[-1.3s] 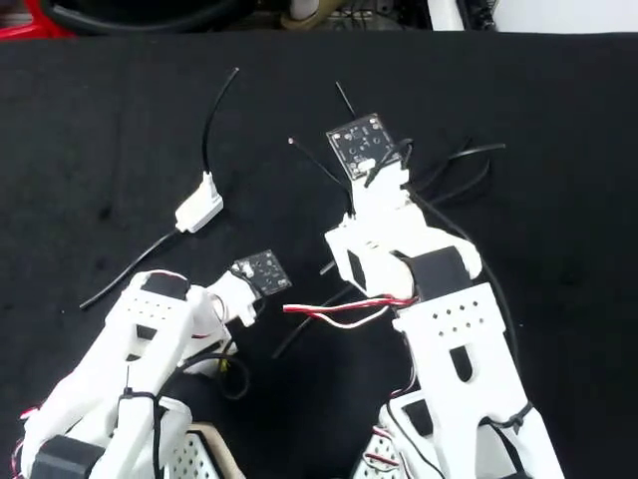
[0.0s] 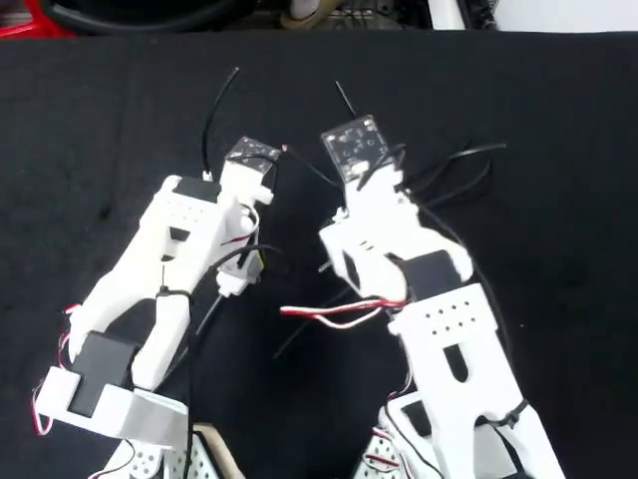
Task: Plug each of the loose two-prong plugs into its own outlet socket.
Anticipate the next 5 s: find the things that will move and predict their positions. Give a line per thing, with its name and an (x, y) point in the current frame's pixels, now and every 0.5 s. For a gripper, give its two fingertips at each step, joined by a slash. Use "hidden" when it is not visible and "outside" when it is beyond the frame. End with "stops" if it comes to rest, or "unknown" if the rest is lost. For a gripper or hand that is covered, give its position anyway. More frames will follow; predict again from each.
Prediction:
white plug with black cord: (346, 217) (307, 233) (268, 250) (243, 255) (238, 248) (240, 250) (245, 255) (248, 259) stops
left gripper: (249, 249)/(231, 245) (213, 272)/(198, 269) (177, 294)/(165, 292) (156, 309)/(146, 307) (157, 314)/(147, 312) (158, 314)/(149, 312) (158, 314)/(149, 312) (159, 315)/(149, 313) (162, 316)/(152, 314) (165, 318)/(155, 316) (169, 320)/(159, 317)
right gripper: (340, 221)/(358, 213) (302, 238)/(318, 228) (263, 255)/(277, 243) (238, 262)/(251, 249) (233, 255)/(246, 242) (235, 257)/(249, 244) (240, 262)/(256, 246) (260, 270)/(278, 253) (337, 290)/(355, 279) (388, 305)/(403, 298) (398, 309)/(408, 305)

